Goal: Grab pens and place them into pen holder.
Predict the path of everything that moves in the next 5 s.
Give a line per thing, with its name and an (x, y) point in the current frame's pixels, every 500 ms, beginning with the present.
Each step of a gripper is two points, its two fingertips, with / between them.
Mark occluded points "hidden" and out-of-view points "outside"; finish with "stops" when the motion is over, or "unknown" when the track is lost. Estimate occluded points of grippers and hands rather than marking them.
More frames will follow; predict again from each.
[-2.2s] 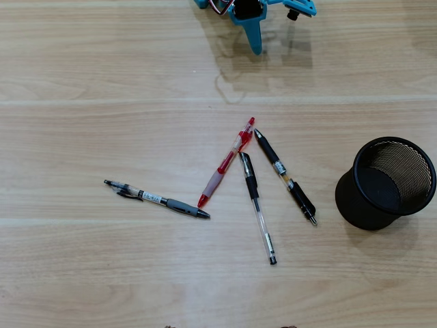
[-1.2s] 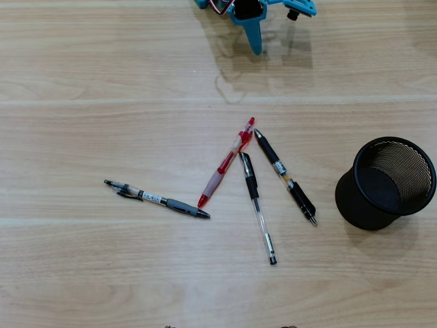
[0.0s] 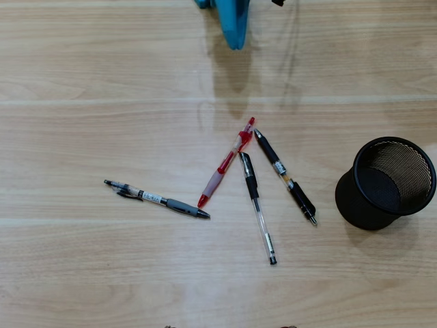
gray-grip pen: (157, 200) (157, 200) (157, 200) (157, 199) (167, 173) (261, 158) (407, 161) (417, 179) (413, 191) (410, 178) (409, 178)
red pen: (226, 163) (226, 163) (226, 163) (226, 163) (250, 122) (266, 94) (266, 94) (266, 94) (266, 94) (266, 94) hidden
gripper: (239, 53)/(237, 53) (187, 128)/(183, 138) (164, 180)/(160, 193) (168, 198)/(163, 210) (177, 158)/(175, 160) (168, 144)/(164, 147) (396, 168)/(391, 169) (411, 186)/(407, 188) outside/(429, 162) (259, 47)/(257, 48) (276, 79)/(258, 84)

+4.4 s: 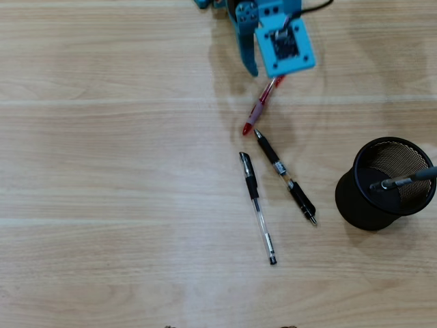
gray-grip pen: (410, 178) (409, 178) (409, 177) (407, 190) (405, 200) (403, 198) (401, 196) (397, 203) stops
red pen: (266, 94) hidden hidden hidden (293, 96) (355, 117) (417, 138) (414, 146) (403, 158) (396, 188) (391, 215)
black mesh pen holder: (386, 183) (386, 183) (386, 183) (386, 183) (384, 185) (380, 190) (376, 195) stops
gripper: (276, 73)/(266, 76) (273, 68)/(264, 70) (268, 111)/(249, 113) (253, 116)/(250, 116) (359, 100)/(353, 102) outside outside (425, 149)/(420, 152) (431, 141)/(425, 143) (426, 186)/(417, 189) (396, 175)/(385, 179)

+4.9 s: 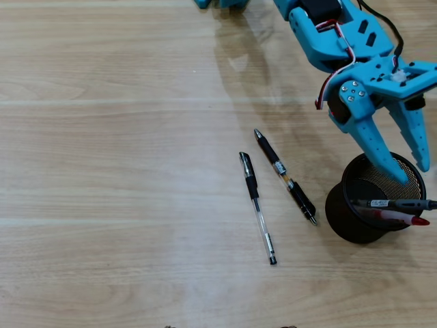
clear pen with black cap: (258, 208) (258, 208) (258, 208) (293, 204) (379, 193) (412, 198) (394, 207) (367, 214) stops
black retractable pen: (285, 177) (285, 177) (285, 177) (285, 177) (285, 177) (285, 177) (285, 177) (285, 177) (285, 177) (285, 177) (273, 184)
gripper: (422, 174)/(410, 179) (252, 157)/(249, 158) (264, 189)/(249, 195) (256, 190)/(251, 192) (281, 196)/(276, 197) (417, 190)/(412, 192) (398, 192)/(393, 194) (406, 186)/(391, 193) (279, 143)/(265, 149) (271, 150)/(258, 159) (271, 149)/(258, 159)

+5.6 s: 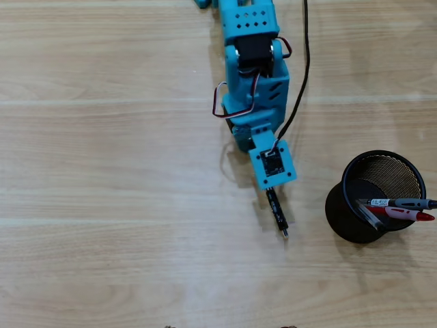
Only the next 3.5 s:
clear pen with black cap: (367, 214) (367, 214) (367, 214) (365, 211) (361, 206) stops
black retractable pen: (268, 187) (410, 156) (401, 193) (388, 196) (371, 204) stops
gripper: (261, 153)/(257, 154) (374, 179)/(368, 181) (387, 189)/(382, 192) (393, 179)/(387, 183) (401, 165)/(385, 172) (233, 65)/(228, 71) (225, 55)/(223, 57) (242, 58)/(242, 58)

